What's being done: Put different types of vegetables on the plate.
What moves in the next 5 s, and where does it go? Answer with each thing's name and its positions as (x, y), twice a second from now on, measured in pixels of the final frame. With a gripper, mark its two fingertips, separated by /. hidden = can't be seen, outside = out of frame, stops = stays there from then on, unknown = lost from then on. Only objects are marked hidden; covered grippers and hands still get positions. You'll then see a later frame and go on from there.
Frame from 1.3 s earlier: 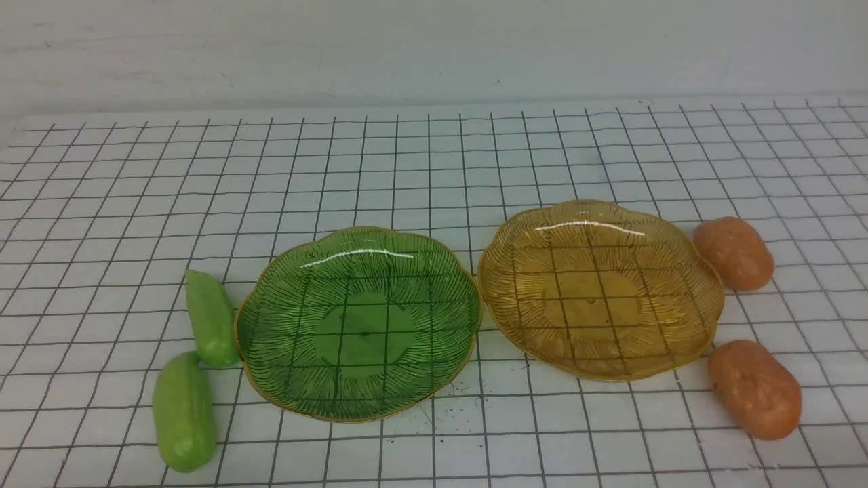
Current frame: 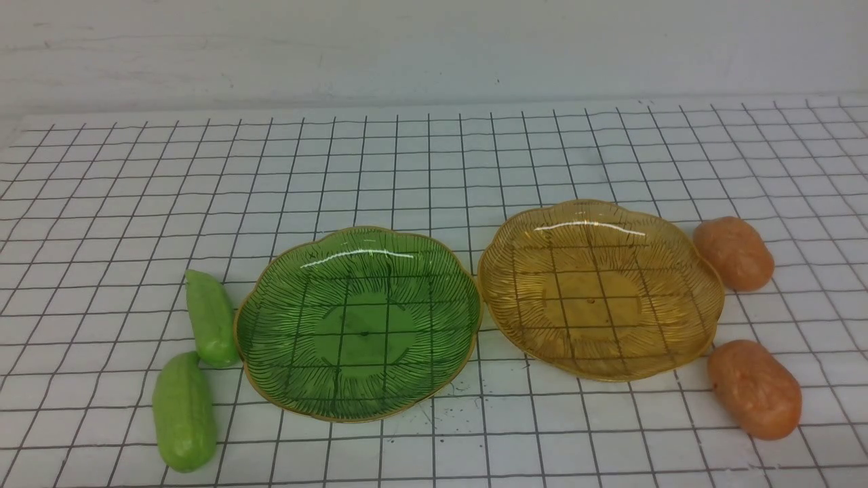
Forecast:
brown potato: (754, 389) (754, 389) (754, 389) (754, 389) (754, 389) (759, 391) (759, 380) (660, 273) (620, 268) (612, 274) (614, 263)
robot's left gripper: outside outside outside (102, 460)/(102, 460) (129, 457)/(129, 457) outside outside outside outside outside outside
robot's right gripper: outside outside outside outside (812, 384)/(856, 385) (740, 390)/(820, 388) (773, 410)/(834, 402) (658, 249)/(713, 249) (604, 304)/(663, 292) (624, 247)/(681, 234) (756, 210)/(767, 209)

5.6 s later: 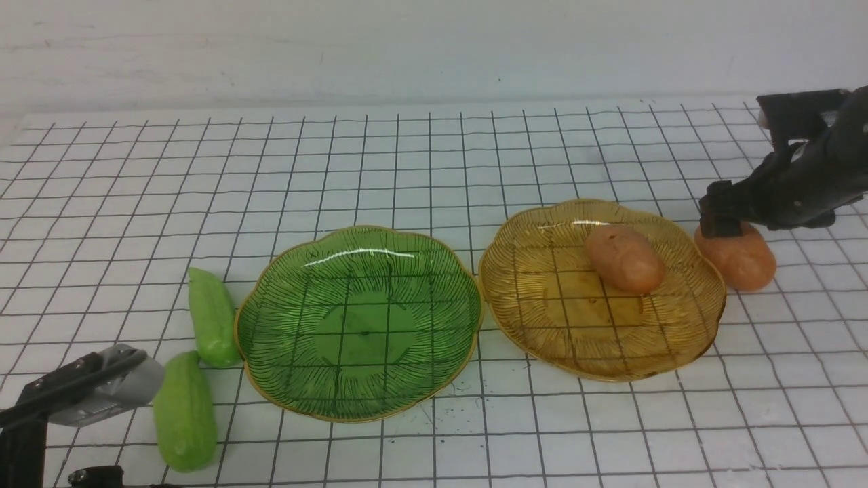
brown potato: (625, 259) (625, 259) (625, 259) (611, 257) (596, 256) (584, 255) stops
brown potato: (734, 253) (731, 251) (747, 244) (698, 270) (649, 296) (612, 317) (618, 319) (624, 320) (628, 321) stops
green cucumber: (184, 412) (184, 412) (184, 412) (184, 412) (184, 412) (184, 412) (184, 412) (184, 412) (181, 409) (193, 370) (308, 293)
robot's left gripper: outside outside outside outside outside outside (82, 462)/(117, 457) (137, 419)/(188, 409) (159, 435)/(207, 425) (128, 374)/(174, 369) (315, 311)/(355, 310)
robot's right gripper: (708, 229)/(765, 222) (703, 244)/(756, 238) (720, 241)/(767, 233) (723, 206)/(775, 206) (625, 267)/(674, 254) (619, 218)/(693, 202) (834, 172)/outside outside outside outside outside

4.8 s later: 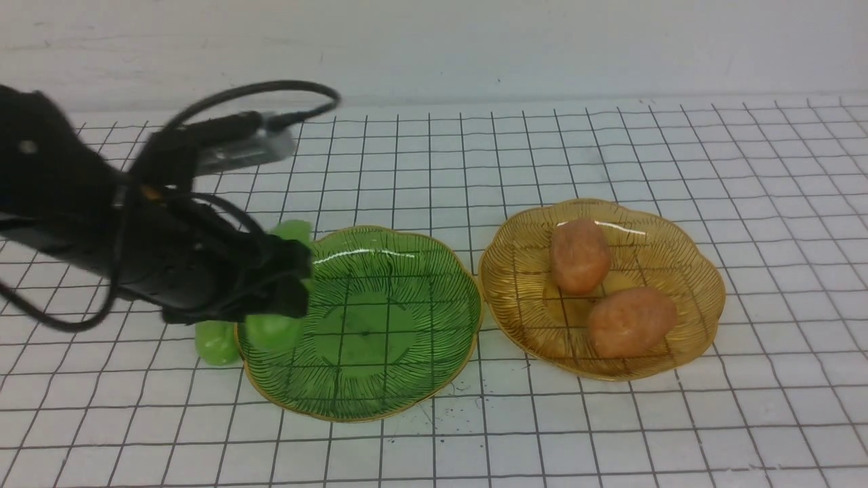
green cucumber: (279, 287) (366, 304) (414, 318) (417, 327) (410, 327) (412, 326) (418, 325) stops
pointed green cucumber: (217, 316) (217, 316) (217, 316) (217, 316) (217, 316) (213, 316) (225, 303) (311, 262) (359, 307) (374, 321) (375, 320)
robot's left gripper: (253, 308)/(295, 303) (397, 313)/(435, 314) (389, 289)/(446, 292) (205, 260)/(207, 260) (163, 269)/(190, 266) (183, 324)/(240, 316) (181, 294)/(218, 292) (305, 263)/(341, 260) (348, 301)/(395, 305) (328, 253)/(376, 262) (342, 228)/(342, 228)

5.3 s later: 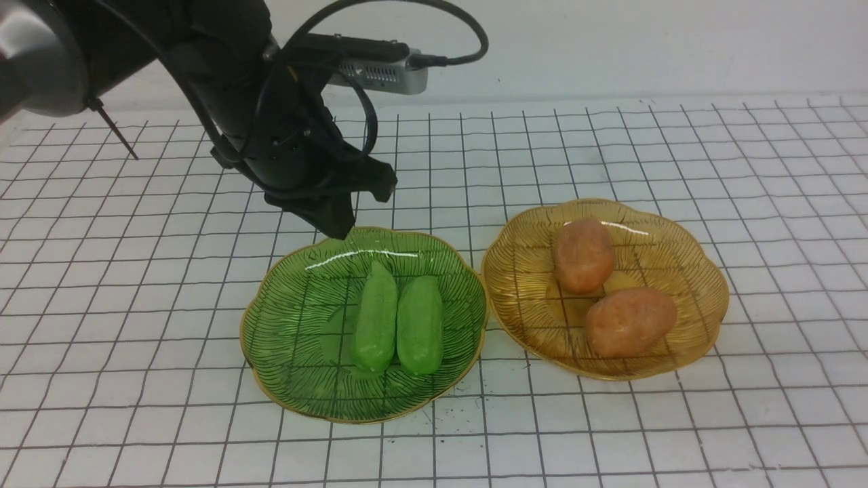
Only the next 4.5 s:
robot's left gripper: (340, 228)/(340, 228) (318, 223)/(318, 223) (265, 141)/(265, 141) (91, 191)/(91, 191) (14, 408)/(14, 408) (58, 397)/(58, 397) (62, 475)/(62, 475) outside stops

